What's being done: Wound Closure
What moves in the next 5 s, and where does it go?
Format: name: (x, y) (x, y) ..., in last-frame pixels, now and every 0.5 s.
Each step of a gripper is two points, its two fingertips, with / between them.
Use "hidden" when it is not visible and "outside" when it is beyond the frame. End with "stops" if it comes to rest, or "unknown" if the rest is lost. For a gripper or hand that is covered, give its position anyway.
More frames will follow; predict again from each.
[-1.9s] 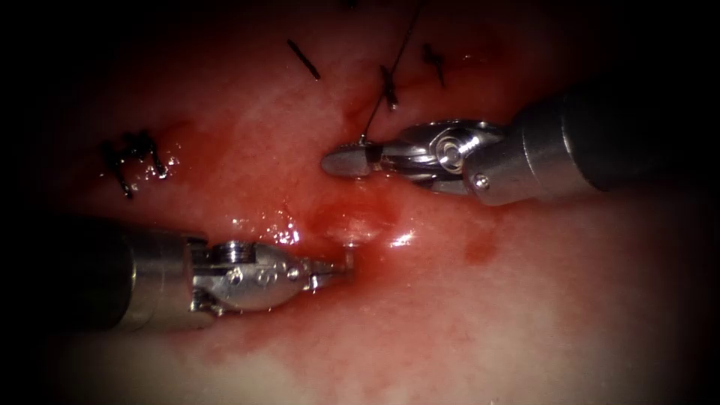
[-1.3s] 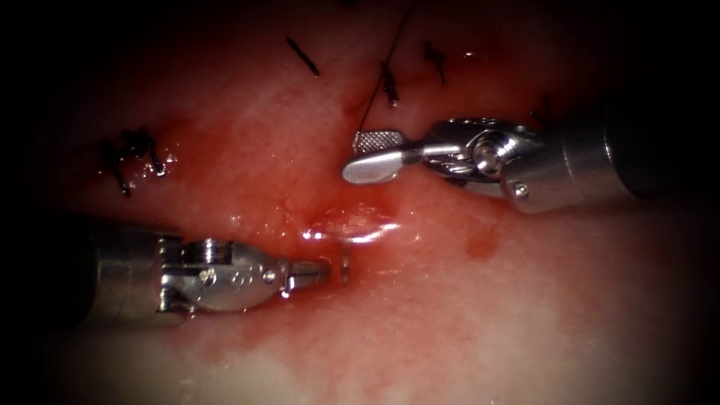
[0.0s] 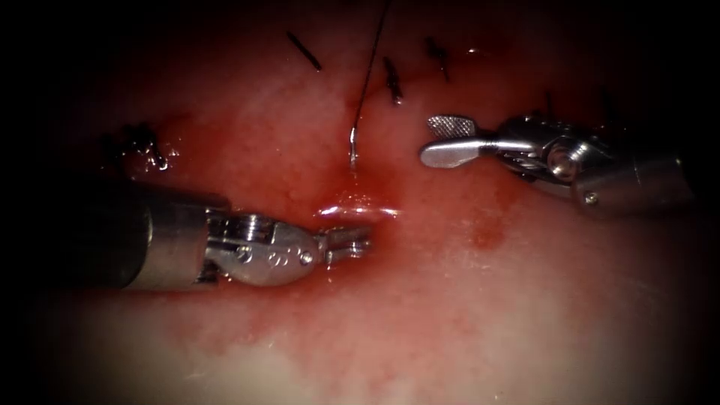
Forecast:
curved suture needle: (353, 194) (355, 212) (363, 237) (369, 226) (367, 164) (352, 107) (385, 180) (394, 184) (401, 187) stops
black suture thread: (371, 62) (353, 53) (360, 60) (370, 83) (363, 97) (336, 99) (347, 113) stops
left gripper: (370, 234)/(370, 247) (374, 243)/(380, 262) (383, 271)/(388, 291) (386, 265)/(391, 289) (384, 215)/(388, 243) (375, 162)/(378, 190) (406, 236)/(411, 260) (413, 236)/(415, 260) (419, 236)/(419, 260) (420, 237)/(420, 261) (418, 241)/(417, 265)
right gripper: (428, 121)/(421, 156) (436, 151)/(433, 166) (437, 166)/(435, 177) (434, 166)/(431, 178) (431, 151)/(429, 170) (432, 135)/(431, 171) (419, 139)/(417, 164) (396, 149)/(397, 176) (374, 164)/(378, 192) (363, 175)/(371, 199) (363, 173)/(367, 189)

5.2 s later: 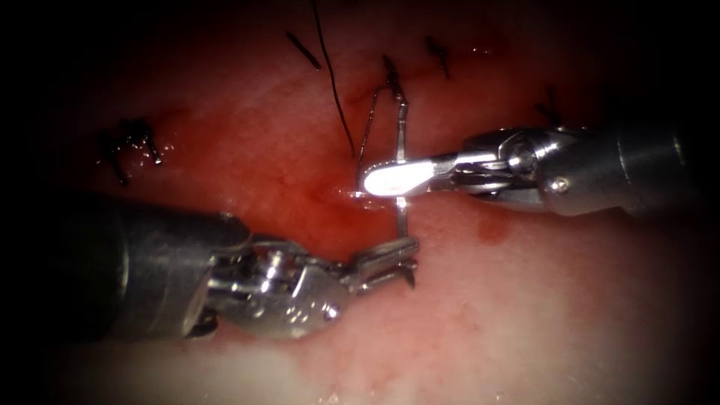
curved suture needle: (403, 194) (409, 194) (413, 194) (409, 193) (401, 170) (387, 162) (370, 158) (360, 158) (359, 174) (361, 179) (362, 173)
left gripper: (416, 243)/(414, 268) (383, 227)/(383, 246) (356, 214)/(358, 227) (356, 200)/(356, 210) (347, 196)/(344, 204) (344, 200)/(340, 208) (341, 205)/(336, 212) (340, 209)/(333, 216) (341, 211)/(335, 219) (325, 218)/(325, 236) (360, 281)/(362, 300)
right gripper: (364, 173)/(366, 186) (371, 156)/(374, 172) (377, 139)/(381, 160) (381, 126)/(383, 151) (382, 93)/(383, 119) (370, 84)/(367, 112) (353, 83)/(349, 111) (342, 88)/(338, 115) (336, 113)/(332, 140) (340, 126)/(334, 152) (340, 122)/(336, 147)

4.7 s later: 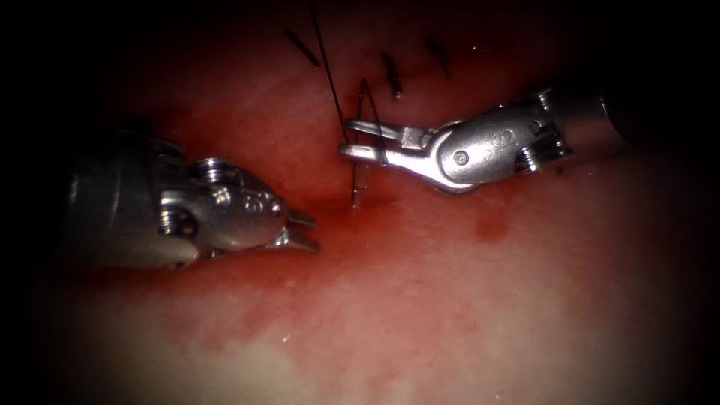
curved suture needle: (363, 174) (361, 172) (358, 166) (357, 166) (350, 170) (350, 183) (349, 189) (345, 204) (350, 215) (346, 225) (334, 233)
black suture thread: (348, 110) (344, 106) (341, 97) (339, 95) (334, 95) (333, 102) (332, 107) (332, 116) (333, 123) (332, 132) (325, 142)
left gripper: (314, 222)/(317, 247) (391, 321)/(393, 335) (354, 304)/(354, 316) (350, 287)/(350, 298) (347, 288)/(347, 299) (343, 295)/(343, 306) (343, 300)/(343, 309) (342, 311)/(342, 320) (341, 321)/(341, 329) (337, 326)/(337, 335) (334, 327)/(334, 336)
right gripper: (345, 123)/(340, 149) (336, 121)/(334, 146) (331, 112)/(328, 133) (329, 105)/(327, 123) (318, 114)/(316, 132) (316, 142)/(315, 153) (314, 156)/(312, 164) (308, 172)/(307, 180) (313, 186)/(312, 193) (312, 202)/(310, 210) (306, 232)/(306, 242)

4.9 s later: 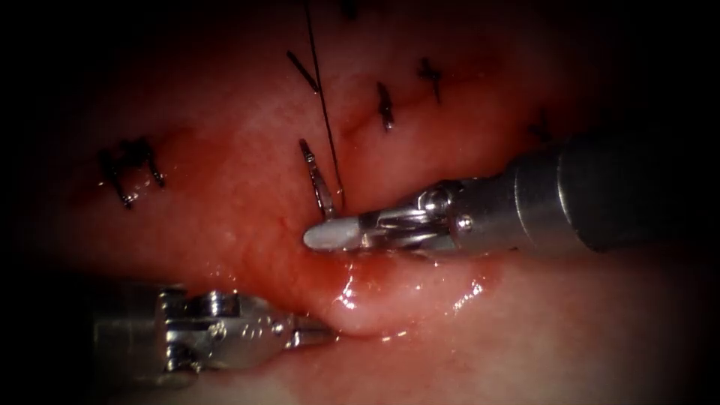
curved suture needle: (334, 232) (334, 239) (336, 225) (340, 198) (343, 175) (343, 175) (341, 176) (339, 179) (343, 175) (344, 183) (340, 197)
black suture thread: (325, 143) (324, 138) (326, 128) (330, 114) (333, 104) (333, 104) (333, 104) (332, 104) (333, 101) (331, 102) (328, 112)
left gripper: (335, 330)/(335, 339) (330, 315)/(330, 325) (327, 302)/(326, 312) (325, 289)/(324, 299) (324, 279)/(323, 289) (322, 278)/(322, 289) (320, 277)/(320, 288) (318, 276)/(318, 288) (321, 277)/(321, 288) (324, 285)/(324, 297) (325, 293)/(326, 305)
right gripper: (305, 233)/(304, 241) (313, 227)/(313, 245) (336, 206)/(334, 236) (369, 175)/(363, 219) (391, 135)/(383, 193) (368, 84)/(360, 148) (327, 115)/(322, 167) (312, 130)/(311, 151) (321, 136)/(317, 151) (321, 155)/(319, 162) (316, 173)/(315, 180)

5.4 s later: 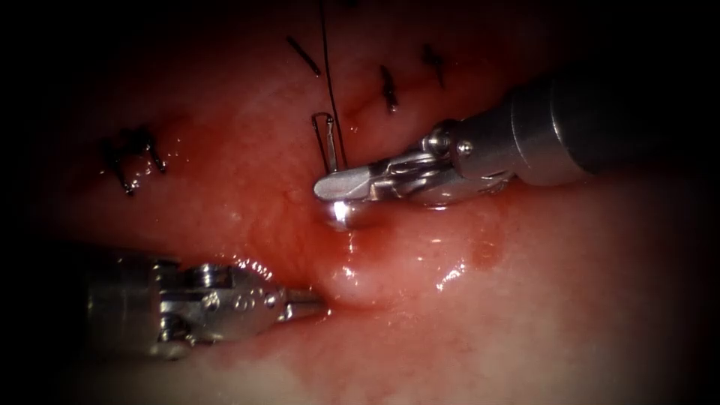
curved suture needle: (340, 206) (345, 214) (348, 224) (351, 228) (354, 230) (351, 205) (352, 186) (350, 179) stops
black suture thread: (327, 118) (331, 123) (332, 129) (334, 135) (336, 136) (336, 113) (338, 103) stops
left gripper: (325, 298)/(326, 309) (323, 303)/(323, 314) (322, 307)/(322, 320) (323, 312)/(323, 323) (324, 315)/(324, 326) (317, 285)/(317, 296) (313, 276)/(313, 287) stops
right gripper: (316, 183)/(315, 190) (323, 192)/(322, 200) (324, 217)/(323, 224) (331, 224)/(330, 232) (334, 235)/(333, 242) (332, 201)/(332, 224) (360, 176)/(362, 218) (376, 117)/(371, 169) (353, 104)/(348, 164) (329, 102)/(323, 160) (313, 114)/(308, 149)

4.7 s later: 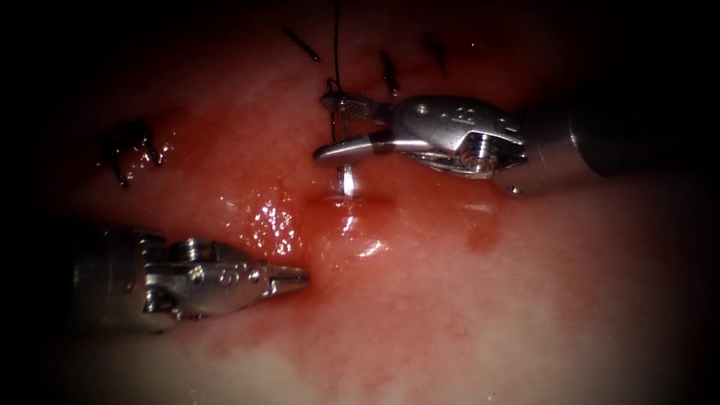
curved suture needle: (348, 178) (343, 181) (345, 181) (347, 180) (346, 185) (344, 199) (345, 208) (347, 218) (350, 219) (353, 210) (354, 207)
black suture thread: (335, 99) (334, 99) (335, 100) (335, 101) (335, 105) (335, 113) (335, 121) (337, 126) (338, 127) (338, 122) (338, 119)
left gripper: (308, 273)/(308, 285) (307, 273)/(307, 285) (309, 276)/(310, 288) (311, 279)/(313, 291) (309, 282)/(313, 295) (309, 289)/(314, 304) (308, 295)/(313, 308) (309, 301)/(314, 314) (310, 298)/(315, 312) (324, 281)/(328, 295) (339, 269)/(342, 282)
right gripper: (321, 100)/(314, 155) (307, 124)/(305, 144) (310, 137)/(308, 151) (314, 151)/(312, 158) (312, 156)/(310, 163) (308, 171)/(307, 178) (309, 183)/(306, 190) (311, 192)/(309, 199) (315, 192)/(313, 199) (317, 186)/(315, 194) (318, 187)/(317, 195)

